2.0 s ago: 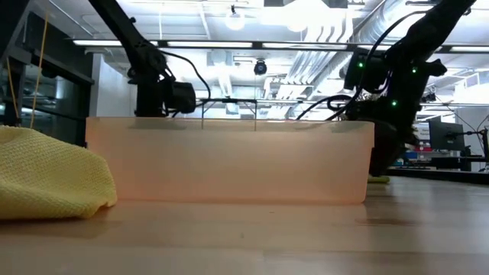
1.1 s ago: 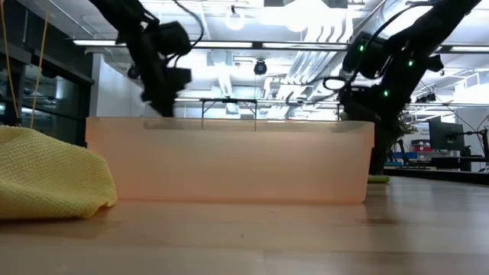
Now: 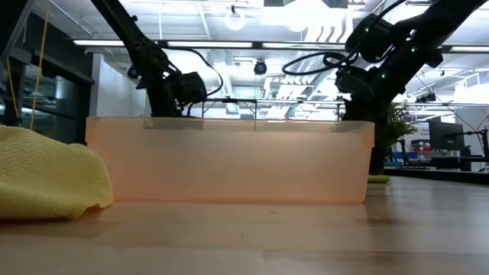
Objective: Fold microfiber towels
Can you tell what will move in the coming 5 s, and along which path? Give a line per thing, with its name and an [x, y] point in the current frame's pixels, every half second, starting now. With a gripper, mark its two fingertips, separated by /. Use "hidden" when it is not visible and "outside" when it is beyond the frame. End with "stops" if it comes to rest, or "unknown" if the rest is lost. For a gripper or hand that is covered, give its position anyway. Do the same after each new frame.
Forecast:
robot's left gripper: [176, 169]/[176, 169] [210, 162]/[210, 162] [222, 158]/[223, 159] [220, 171]/[222, 172] [224, 170]/[224, 170] [242, 148]/[242, 148] [231, 171]/[231, 171] [228, 173]/[228, 173] [225, 174]/[225, 174] [217, 177]/[217, 177] [217, 178]/[217, 178]
robot's right gripper: [337, 140]/[337, 140] [334, 133]/[335, 133] [335, 133]/[335, 133] [333, 132]/[333, 132] [333, 131]/[333, 131] [333, 131]/[333, 131] [332, 130]/[332, 130] [351, 151]/[352, 152] [348, 184]/[348, 184] [363, 186]/[363, 186] [362, 148]/[363, 148]

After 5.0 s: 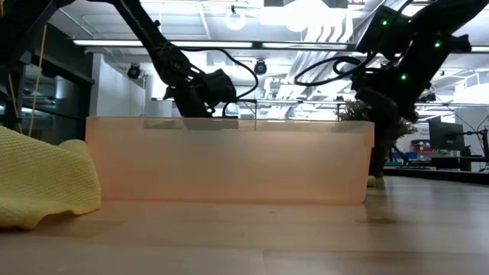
yellow-green microfiber towel: [284, 180] [284, 180] [284, 180] [284, 180] [284, 180] [284, 178] [284, 177] [285, 175] [287, 172] stops
robot's left gripper: [217, 178]/[217, 178] [217, 178]/[217, 178] [217, 178]/[217, 178] [218, 177]/[218, 177] [218, 177]/[218, 177] [220, 176]/[220, 176] [220, 176]/[220, 176] [224, 155]/[224, 155] [228, 154]/[228, 154] [232, 163]/[232, 163] [228, 163]/[228, 164]
robot's right gripper: [362, 148]/[363, 148] [362, 169]/[372, 177] [349, 156]/[359, 169] [353, 161]/[365, 176] [346, 156]/[358, 171] [349, 160]/[354, 165] [351, 161]/[351, 161] [346, 151]/[346, 151] [360, 150]/[360, 150] [368, 158]/[368, 158] [365, 156]/[370, 158]

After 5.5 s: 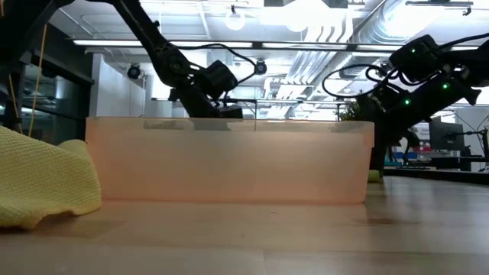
robot's left gripper: [227, 156]/[232, 161] [229, 146]/[228, 145] [227, 157]/[224, 161] [222, 175]/[219, 180] [221, 176]/[221, 177] [221, 176]/[221, 177] [221, 177]/[221, 177] [211, 178]/[211, 178] [217, 142]/[217, 142] [218, 152]/[218, 152] [217, 163]/[217, 163]
robot's right gripper: [347, 139]/[358, 145] [340, 132]/[346, 140] [340, 132]/[346, 140] [340, 132]/[346, 140] [359, 156]/[360, 162] [366, 167]/[366, 165] [367, 180]/[367, 178] [366, 180]/[366, 180] [344, 144]/[344, 144] [360, 157]/[360, 157] [352, 160]/[352, 160]

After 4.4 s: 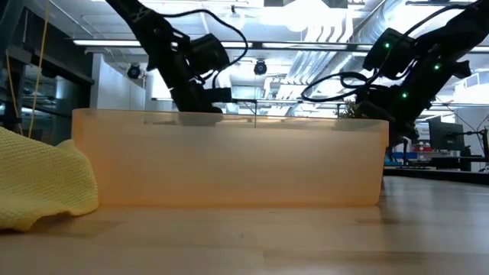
robot's left gripper: [214, 152]/[214, 152] [216, 163]/[216, 163] [217, 160]/[217, 160] [211, 151]/[215, 158] [219, 140]/[224, 138] [226, 160]/[226, 160] [226, 170]/[226, 170] [230, 176]/[230, 176] [229, 155]/[229, 155] [219, 121]/[219, 121] [199, 136]/[199, 136]
robot's right gripper: [362, 159]/[362, 159] [353, 157]/[353, 157] [347, 168]/[348, 168] [335, 156]/[345, 157] [344, 145]/[355, 150] [349, 148]/[361, 154] [345, 145]/[357, 151] [347, 146]/[359, 153] [339, 139]/[351, 147] stops

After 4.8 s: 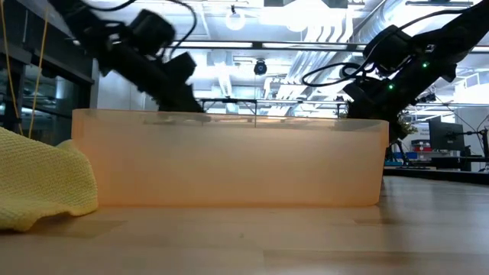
robot's left gripper: [209, 121]/[209, 121] [203, 153]/[203, 153] [210, 175]/[210, 175] [220, 176]/[220, 176] [220, 176]/[220, 176] [220, 150]/[220, 150] [223, 127]/[223, 127] [245, 150]/[245, 150] [255, 161]/[255, 161] [263, 168]/[263, 168] [239, 140]/[239, 140]
robot's right gripper: [338, 138]/[350, 146] [350, 158]/[364, 165] [345, 170]/[362, 178] [337, 174]/[348, 179] [341, 176]/[342, 177] [328, 126]/[328, 126] [328, 116]/[328, 116] [317, 137]/[317, 137] [303, 127]/[303, 127] [293, 134]/[293, 134] [270, 138]/[270, 138]

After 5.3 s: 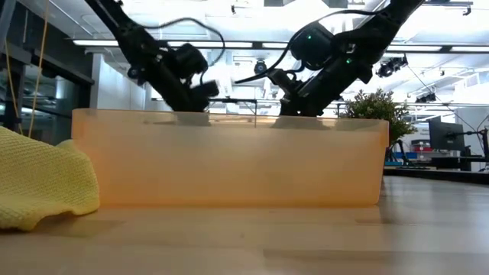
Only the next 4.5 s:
yellow-green microfiber towel: hidden hidden hidden [251, 148] hidden hidden hidden hidden hidden [240, 128]
robot's left gripper: [217, 144]/[217, 144] [215, 177]/[215, 177] [225, 176]/[225, 176] [224, 173]/[224, 173] [223, 133]/[223, 133] [244, 146]/[244, 146] [217, 173]/[217, 173] [216, 175]/[216, 175] [215, 177]/[215, 177] [203, 113]/[203, 113]
robot's right gripper: [270, 138]/[270, 138] [270, 137]/[270, 137] [265, 132]/[265, 132] [244, 101]/[254, 119] [243, 94]/[253, 116] [251, 90]/[260, 112] [271, 124]/[286, 141] [258, 160]/[276, 177] [257, 165]/[268, 176] [265, 108]/[265, 108]

